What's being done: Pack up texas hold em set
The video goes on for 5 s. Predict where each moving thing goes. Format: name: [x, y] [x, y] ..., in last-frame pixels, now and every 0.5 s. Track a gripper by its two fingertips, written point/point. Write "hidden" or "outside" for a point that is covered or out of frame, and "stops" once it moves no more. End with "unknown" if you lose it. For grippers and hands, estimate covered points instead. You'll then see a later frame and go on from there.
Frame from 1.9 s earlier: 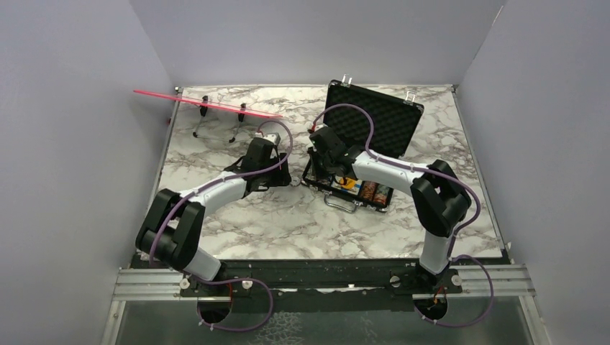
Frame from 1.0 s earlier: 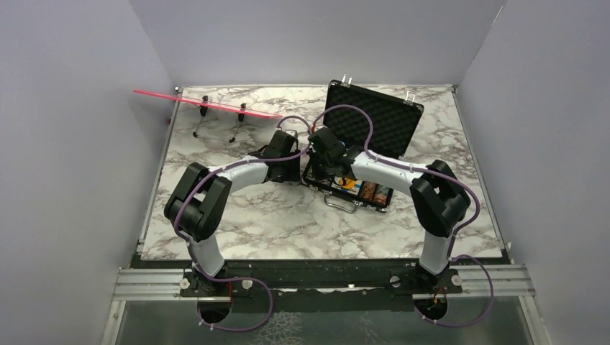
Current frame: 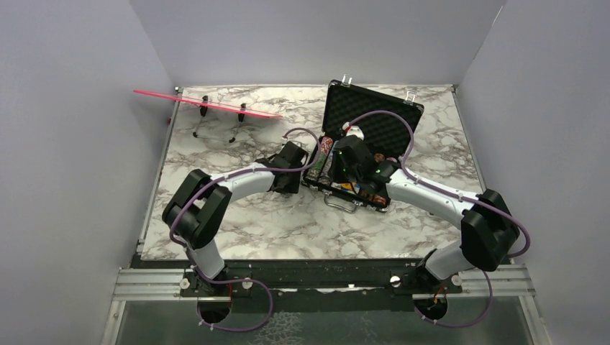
robot's left gripper: [283, 188]/[294, 190] [282, 194]/[296, 197] [283, 196]/[293, 198] [296, 180]/[305, 184] [303, 178]/[310, 187] [303, 176]/[311, 187] [285, 166]/[304, 184] [266, 158]/[291, 171] stops
robot's right gripper: [329, 172]/[332, 172] [329, 172]/[332, 172] [330, 171]/[333, 171] [318, 180]/[332, 179] [305, 175]/[315, 176] [304, 182]/[304, 182] [301, 172]/[301, 172] [304, 180]/[304, 180] [308, 173]/[308, 173] [309, 174]/[310, 173] [310, 180]/[315, 171]

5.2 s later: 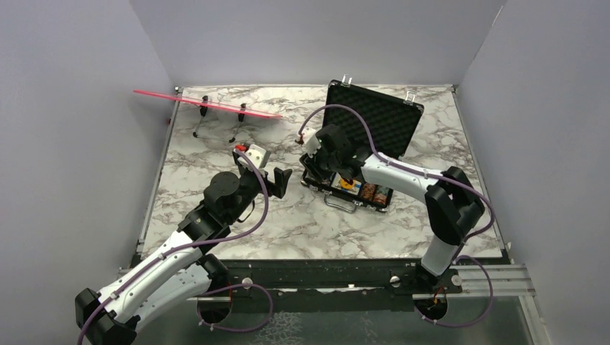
black poker case with hinged lid: [361, 146] [361, 146] [360, 147] [360, 148] [351, 170] stops
robot's left gripper: [266, 157]/[291, 169] [263, 157]/[291, 169] [269, 166]/[296, 177] [273, 163]/[299, 174] [285, 151]/[312, 161] [296, 166]/[313, 169] [304, 185]/[312, 186] [310, 190]/[310, 190] [310, 195]/[310, 195] [307, 180]/[310, 180] [310, 169]/[316, 170]
robot's right gripper: [309, 174]/[316, 166] [332, 124]/[352, 115] [369, 94]/[391, 90] [363, 103]/[381, 97] [351, 169]/[364, 162] [346, 180]/[356, 177] [343, 191]/[351, 189] [340, 189]/[347, 187] [340, 188]/[348, 186] [359, 185]/[368, 185] [369, 206]/[376, 207]

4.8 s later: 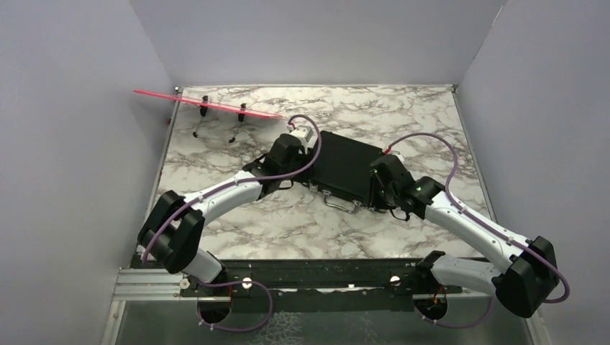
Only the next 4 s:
robot's left gripper: [309, 171]/[315, 172] [307, 172]/[311, 172] [307, 172]/[308, 172] [307, 172]/[308, 172] [301, 184]/[303, 184] [307, 198]/[308, 198] [312, 192]/[313, 192] [304, 187]/[308, 187] [252, 155]/[275, 155]
robot's right gripper: [367, 200]/[376, 201] [370, 210]/[372, 210] [369, 214]/[370, 214] [370, 209]/[371, 209] [369, 197]/[374, 197] [369, 191]/[374, 192] [372, 188]/[378, 189] [374, 183]/[389, 185] [402, 168]/[424, 173]

